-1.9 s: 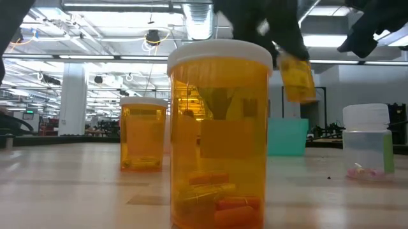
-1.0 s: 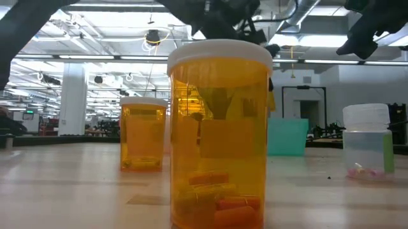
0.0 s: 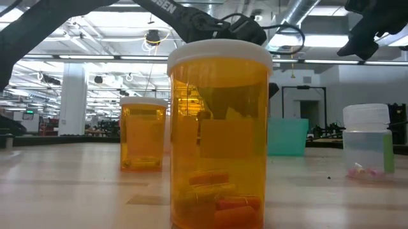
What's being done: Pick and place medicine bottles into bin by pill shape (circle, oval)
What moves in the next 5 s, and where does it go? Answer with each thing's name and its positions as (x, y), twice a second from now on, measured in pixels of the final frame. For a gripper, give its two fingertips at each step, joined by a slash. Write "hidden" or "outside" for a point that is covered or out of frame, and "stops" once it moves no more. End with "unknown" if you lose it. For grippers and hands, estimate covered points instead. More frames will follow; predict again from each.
robot's left gripper: (255, 118)/(266, 121) (255, 124)/(266, 127) (257, 123)/(270, 126) (256, 105)/(269, 108) (245, 49)/(258, 36) (189, 31)/(201, 16) (163, 58)/(169, 46) (151, 44)/(158, 14) (166, 84)/(166, 66) (160, 98)/(157, 88) (157, 100)/(153, 91)
robot's right gripper: (351, 35)/(338, 54) (352, 36)/(339, 55) (352, 36)/(339, 55) (352, 36)/(339, 55) (352, 36)/(339, 54) (353, 36)/(339, 54) (353, 36)/(339, 54) (345, 39)/(335, 56) stops

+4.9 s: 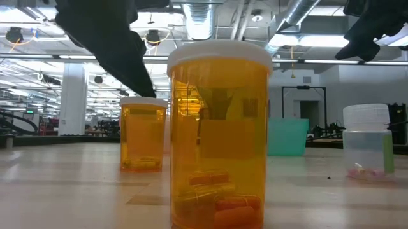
amber pill bottle: (143, 134) (144, 134) (144, 132) (145, 129) (205, 76) hidden hidden hidden hidden hidden hidden
robot's left gripper: (155, 101)/(151, 92) (154, 117)/(150, 111) (154, 112)/(149, 108) (151, 116)/(146, 112) (203, 62)/(211, 54) (239, 52)/(250, 47) (247, 91)/(256, 90) (245, 107)/(254, 108) (247, 109)/(255, 110) (247, 109)/(256, 109) (249, 112)/(257, 113)

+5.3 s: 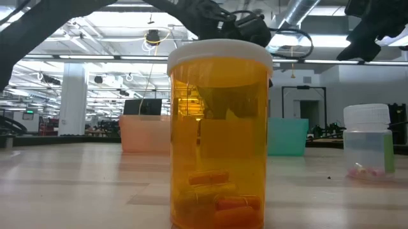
clear pill bottle with green label: (368, 141) (368, 141) (368, 141) (368, 141) (368, 141) (368, 141) (370, 142) (375, 142) (378, 143) (355, 110) (316, 69)
robot's left gripper: (250, 124)/(259, 126) (249, 124)/(257, 126) (245, 121)/(255, 124) (262, 76)/(272, 71) (322, 42)/(343, 26) (367, 89)/outside (349, 119)/(386, 118) (359, 118)/(383, 116) (371, 114)/(391, 112) (363, 100)/(383, 94) (291, 44)/(301, 39)

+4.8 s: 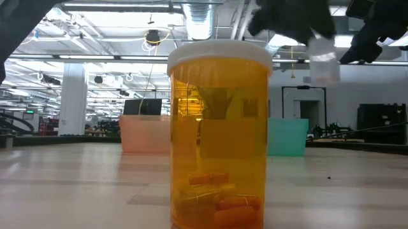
clear pill bottle with green label: (323, 60) (306, 82) (288, 105) (278, 125) (277, 136) stops
robot's left gripper: (316, 48)/(329, 40) (275, 75)/(283, 73) (275, 100)/(282, 100) (278, 112)/(285, 113) (274, 121)/(281, 123) (273, 121)/(283, 122) (275, 116)/(287, 117) (271, 66)/(284, 61) outside (290, 5)/outside (245, 59)/outside

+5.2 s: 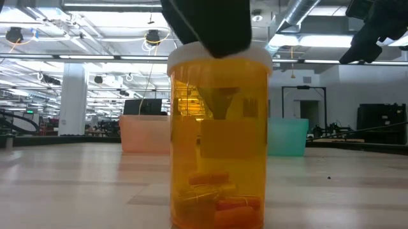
amber pill bottle: (219, 136) (219, 136) (216, 136) (240, 82) (269, 67) (271, 75) (272, 92) (272, 109) (268, 119) (264, 128) (260, 135)
robot's left gripper: (234, 91)/(236, 54) (234, 97)/(228, 75) (229, 96)/(221, 78) (247, 59)/(253, 42) (261, 60)/(271, 57) (267, 68)/(275, 65) (265, 82)/(274, 82) (268, 98)/(277, 99) (265, 112)/(273, 116) (263, 115)/(269, 117) (260, 119)/(266, 122)

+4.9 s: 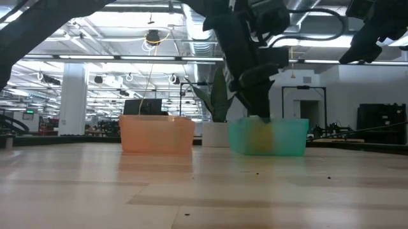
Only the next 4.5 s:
robot's left gripper: (260, 119)/(266, 122) (260, 119)/(267, 122) (267, 98)/(275, 98) (245, 26)/(255, 14) outside (118, 40)/(117, 22) (97, 64)/(96, 48) (103, 80)/(104, 63) (105, 83)/(106, 67) (105, 83)/(105, 67)
robot's right gripper: (350, 46)/(340, 62) (350, 46)/(340, 62) (350, 46)/(340, 62) (345, 40)/(334, 55) (328, 14)/(319, 32) (324, 18)/(319, 34) (335, 32)/(330, 48) (317, 55)/(311, 71) (316, 60)/(310, 75) (316, 60)/(310, 75)

